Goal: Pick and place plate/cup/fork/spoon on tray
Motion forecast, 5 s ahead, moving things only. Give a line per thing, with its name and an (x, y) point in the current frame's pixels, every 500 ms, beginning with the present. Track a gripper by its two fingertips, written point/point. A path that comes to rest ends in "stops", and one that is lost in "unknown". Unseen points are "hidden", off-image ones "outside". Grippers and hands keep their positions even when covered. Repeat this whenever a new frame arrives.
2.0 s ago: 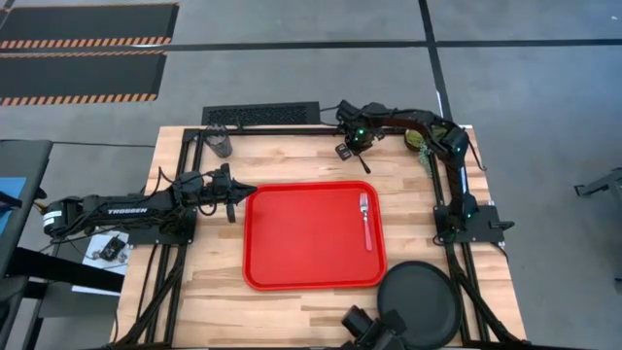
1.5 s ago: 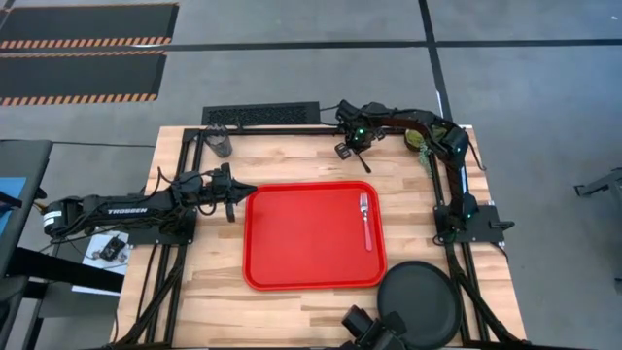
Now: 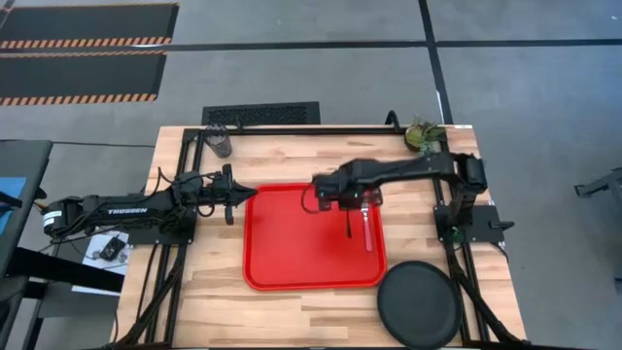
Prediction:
black spoon: (348, 211) (348, 216) (351, 219) (352, 222) (353, 223) stops
robot's right gripper: (346, 207)/(346, 207) (349, 213)/(349, 213) (351, 219)/(351, 219) (353, 220)/(353, 220) (353, 221)/(354, 221) (352, 222)/(353, 222) (351, 222)/(354, 222) (351, 223)/(354, 223) (351, 222)/(355, 221) (355, 220)/(359, 220) (354, 210)/(354, 209)

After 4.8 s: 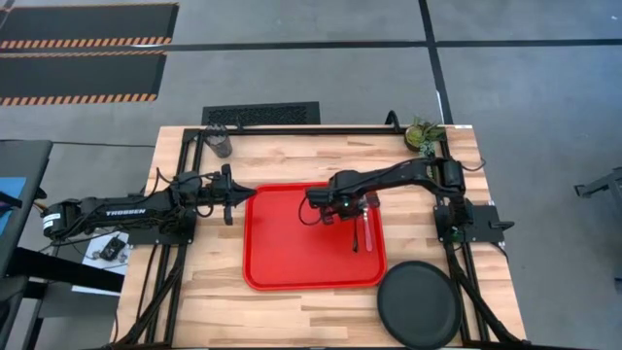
robot's right gripper: (351, 216)/(354, 214) (362, 213)/(362, 213) (364, 208)/(364, 208) (365, 207)/(365, 207) (363, 209)/(363, 209) (361, 209)/(361, 209) (359, 218)/(364, 216) (360, 221)/(365, 220) (364, 223)/(367, 222) (367, 223)/(371, 223) (365, 222)/(373, 221)

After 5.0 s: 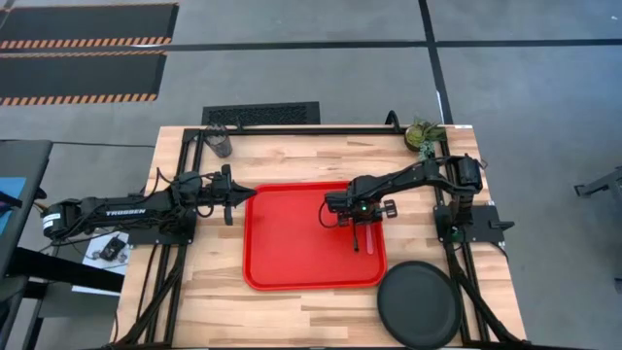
round black plate: (419, 304) (419, 304) (419, 304) (419, 304) (419, 304) (419, 304) (419, 305) (421, 306) (414, 295) (375, 245) (351, 222)
robot's right gripper: (365, 222)/(373, 221) (364, 219)/(371, 217) (368, 257)/(368, 257) (375, 317)/(382, 314) (376, 317)/(388, 313) (377, 315)/(384, 314) (378, 319)/(382, 318) (377, 324)/(378, 324) (382, 312)/(382, 311) (350, 266)/(351, 265) (334, 250)/(334, 250)

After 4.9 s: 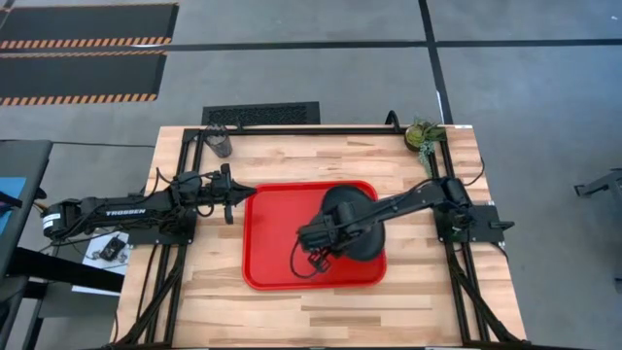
round black plate: (353, 223) (343, 218) (331, 220) (319, 225) (309, 229) stops
robot's right gripper: (334, 251)/(334, 250) (334, 248)/(334, 248) (319, 247)/(319, 246) (324, 257)/(323, 256) (331, 258)/(331, 258) (327, 266)/(326, 265) (322, 264)/(322, 263) stops

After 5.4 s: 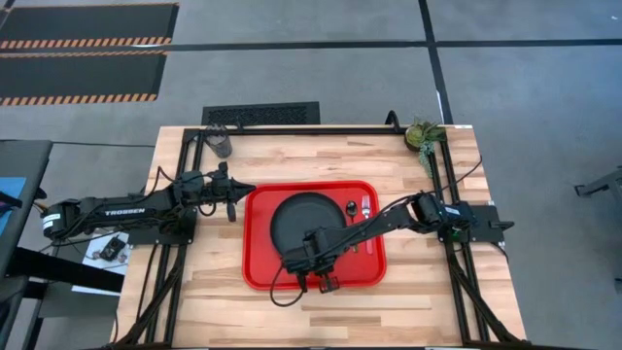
translucent grey cup: (219, 141) (219, 141) (219, 141) (219, 141) (219, 141) (219, 141) (220, 141) (231, 146) (251, 193) (262, 196) (261, 196)
robot's left gripper: (256, 187)/(256, 188) (256, 188)/(256, 188) (256, 185)/(256, 185) (244, 171)/(244, 171) (224, 161)/(224, 161) (217, 144)/(222, 150) (221, 143)/(224, 149) (228, 160)/(228, 160) (247, 201)/(247, 201) (259, 206)/(259, 206) (262, 206)/(262, 206)
robot's right gripper: (320, 267)/(319, 262) (324, 258)/(324, 256) (315, 236)/(315, 236) (327, 193)/(327, 191) (330, 196)/(330, 196) stops

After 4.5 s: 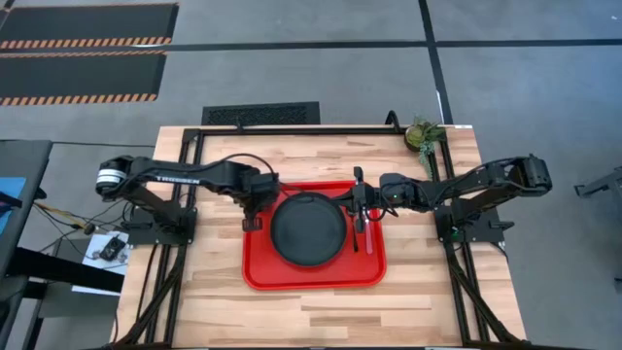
robot's left gripper: (259, 206)/(259, 206) (262, 206)/(262, 206) (261, 204)/(262, 206) (262, 202)/(262, 207) (265, 201)/(266, 206) (269, 200)/(269, 206) (270, 199)/(271, 204) (266, 186)/(266, 192) (267, 187)/(267, 188) (246, 190)/(246, 190) (242, 195)/(242, 195)
robot's right gripper: (328, 200)/(328, 200) (328, 201)/(328, 201) (328, 201)/(328, 200) (328, 201)/(328, 200) (328, 201)/(328, 200) (328, 201)/(328, 200) (328, 201)/(328, 200) (328, 201)/(328, 200) (327, 199)/(327, 198) (340, 197)/(340, 197) (361, 197)/(361, 197)

